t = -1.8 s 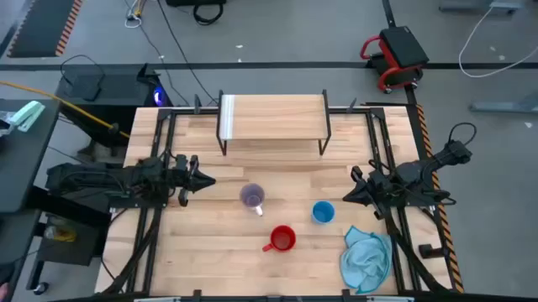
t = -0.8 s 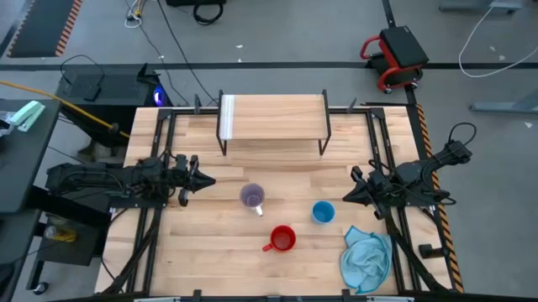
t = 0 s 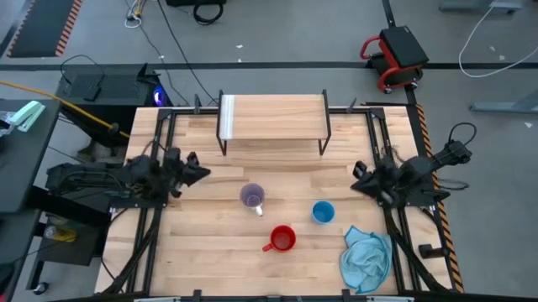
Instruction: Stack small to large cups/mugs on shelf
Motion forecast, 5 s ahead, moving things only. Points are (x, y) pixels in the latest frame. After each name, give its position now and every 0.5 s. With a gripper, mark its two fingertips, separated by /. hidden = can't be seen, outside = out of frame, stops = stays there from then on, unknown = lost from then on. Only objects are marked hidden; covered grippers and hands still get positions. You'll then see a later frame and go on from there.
robot's left gripper: (210, 170)/(210, 170) (195, 149)/(195, 149) (183, 142)/(182, 143) (218, 157)/(218, 158) (217, 175)/(218, 176) (217, 198)/(218, 200) (221, 205)/(222, 207) (228, 194)/(230, 196) (232, 193)/(234, 195) (241, 193)/(243, 195) (250, 196)/(253, 198)
robot's right gripper: (351, 186)/(351, 185) (380, 154)/(379, 154) (373, 144)/(372, 143) (349, 151)/(351, 147) (351, 179)/(354, 175) (320, 204)/(322, 199) (301, 202)/(303, 197) (276, 187)/(278, 182) (270, 194)/(272, 190) (266, 193)/(269, 189) (274, 192)/(276, 187)

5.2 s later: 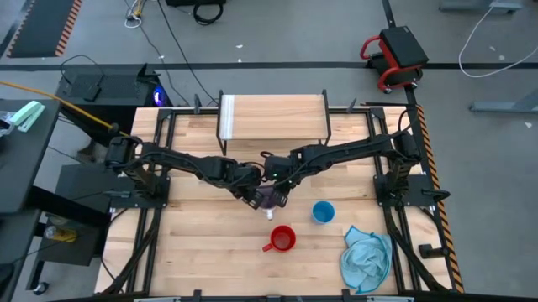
purple mug with white handle: (266, 200) (266, 200) (269, 200) (270, 200) (272, 201) (275, 199) (282, 182) (289, 150) (299, 120) (309, 104) (307, 109)
robot's left gripper: (252, 196)/(254, 198) (253, 196)/(255, 198) (248, 197)/(251, 199) (232, 198)/(234, 200) (231, 193)/(233, 195) (232, 192)/(234, 194) (232, 191)/(234, 193) (233, 190)/(234, 192) (236, 190)/(238, 191) (240, 189)/(241, 190) (240, 187)/(241, 188)
robot's right gripper: (275, 191)/(278, 187) (275, 192)/(278, 187) (276, 195)/(279, 190) (276, 195)/(279, 191) (277, 193)/(278, 191) (277, 189)/(277, 189) (285, 170)/(285, 169) (294, 137)/(294, 137) (309, 101)/(310, 101) (317, 94)/(317, 94) (315, 99)/(315, 99)

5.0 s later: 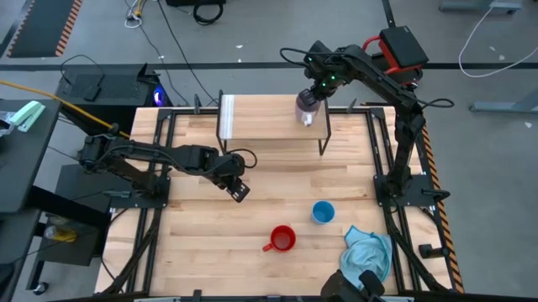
blue plastic cup: (323, 212) (323, 212) (323, 212) (323, 212) (323, 212) (323, 212) (323, 212) (323, 212) (323, 212) (319, 211) (320, 194)
robot's left gripper: (240, 187)/(241, 188) (240, 187)/(241, 188) (240, 187)/(241, 188) (242, 181)/(243, 183) (245, 176)/(246, 177) (245, 176)/(246, 177) (245, 176)/(246, 178) (245, 177)/(246, 178) (245, 177)/(246, 179) (236, 179)/(237, 180) (224, 165)/(224, 165)
robot's right gripper: (315, 99)/(315, 99) (314, 100)/(316, 99) (312, 98)/(316, 96) (331, 99)/(335, 97) (344, 154)/(347, 152) (338, 201)/(342, 198) (328, 205)/(331, 202) (325, 204)/(329, 200) (324, 206)/(327, 202) (325, 203)/(325, 203) (328, 187)/(328, 187)

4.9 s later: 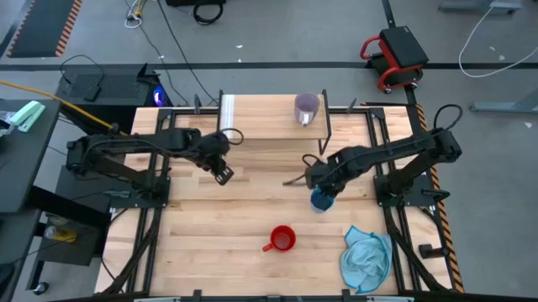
blue plastic cup: (321, 200) (315, 168) (300, 140) (292, 119) (288, 112) (283, 112) (277, 112) stops
robot's left gripper: (225, 168)/(225, 168) (223, 163)/(223, 163) (224, 162)/(224, 162) (223, 161)/(224, 162) (221, 153)/(221, 153) stops
robot's right gripper: (327, 192)/(327, 192) (321, 157)/(321, 157) (307, 130)/(307, 130) (298, 110)/(298, 110) (294, 97)/(294, 97) (284, 100)/(284, 100) (282, 104)/(282, 104) stops

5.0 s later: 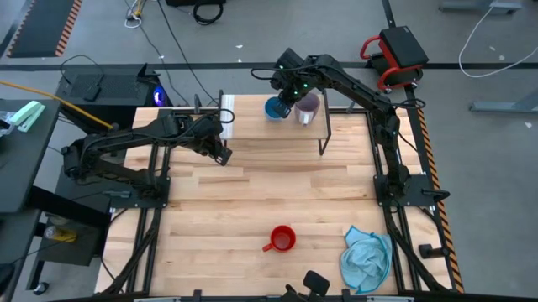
robot's right gripper: (280, 103)/(282, 101) (277, 102)/(279, 100) (278, 99)/(280, 96) (279, 98)/(281, 95) (282, 100)/(284, 97) (281, 85)/(283, 83) (290, 73)/(290, 73) (285, 88)/(285, 88) (285, 99)/(285, 99) (282, 100)/(282, 100) (296, 85)/(297, 85)

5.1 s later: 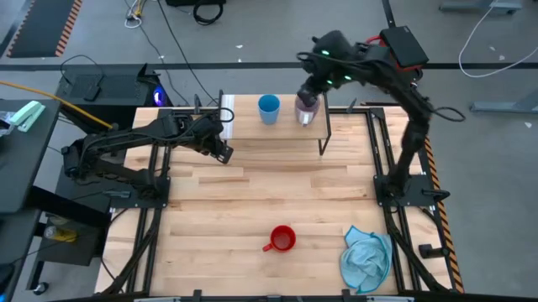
red mug: (282, 238) (282, 238) (282, 238) (282, 238) (282, 238) (282, 238) (281, 238) (270, 234) (259, 229) (255, 226) (255, 226)
robot's left gripper: (224, 149)/(224, 150) (232, 157)/(233, 158) (237, 166)/(237, 166) (245, 183)/(246, 184) (247, 204)/(248, 205) (245, 213)/(245, 214) (242, 224)/(243, 225) (241, 225)/(241, 227) (238, 226)/(238, 227) stops
robot's right gripper: (301, 88)/(301, 87) (324, 129)/(324, 128) (345, 170)/(345, 170) (334, 192)/(334, 192) (329, 217)/(329, 217) (314, 243)/(314, 243) (297, 244)/(297, 244) (284, 246)/(284, 246) (271, 225)/(271, 225) (275, 229)/(275, 228) (270, 229)/(270, 228)

